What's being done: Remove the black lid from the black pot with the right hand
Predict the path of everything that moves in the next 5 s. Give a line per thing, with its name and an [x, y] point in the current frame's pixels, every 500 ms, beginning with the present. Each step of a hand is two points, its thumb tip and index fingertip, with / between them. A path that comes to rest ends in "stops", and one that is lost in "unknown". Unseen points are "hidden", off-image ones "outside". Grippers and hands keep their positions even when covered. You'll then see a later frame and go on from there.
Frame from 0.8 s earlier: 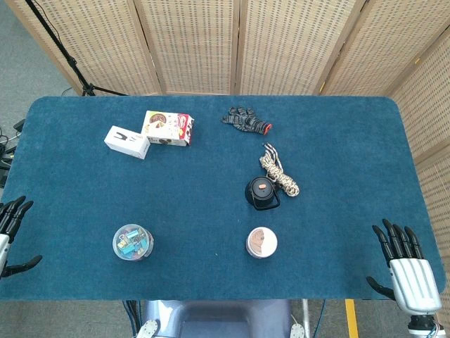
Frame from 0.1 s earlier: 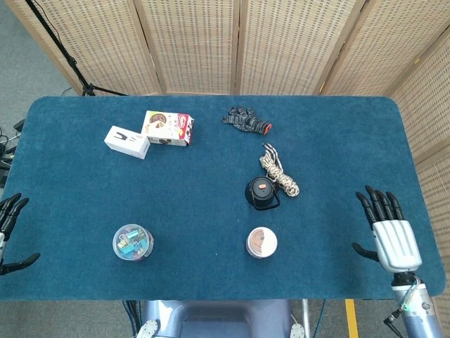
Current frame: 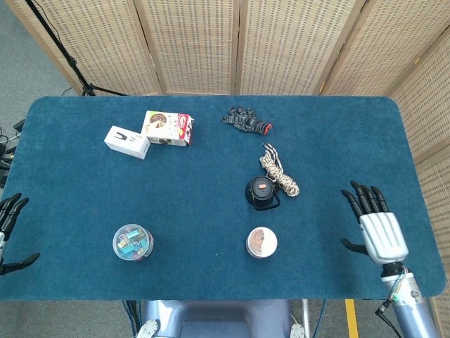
black lid with orange knob: [262, 187] [262, 187] [262, 187] [262, 187] [262, 187] [262, 187] [262, 187] [262, 187] [259, 185] [272, 184] [302, 207]
left robot hand: [39, 254]/[29, 199] [38, 252]/[27, 196] [37, 252]/[26, 196] [35, 251]/[22, 195] [33, 251]/[20, 194] [33, 250]/[20, 194] [32, 249]/[19, 193] [32, 249]/[18, 193] [32, 250]/[17, 194] [31, 251]/[16, 195] [33, 253]/[20, 196]
right robot hand: [342, 240]/[342, 191] [286, 197]/[288, 164] [263, 178]/[266, 154] [259, 169]/[262, 148] [257, 170]/[261, 149] [257, 171]/[261, 150] [258, 172]/[263, 151] [259, 173]/[262, 151] [255, 168]/[259, 147] [269, 166]/[271, 142] [298, 189]/[300, 165]

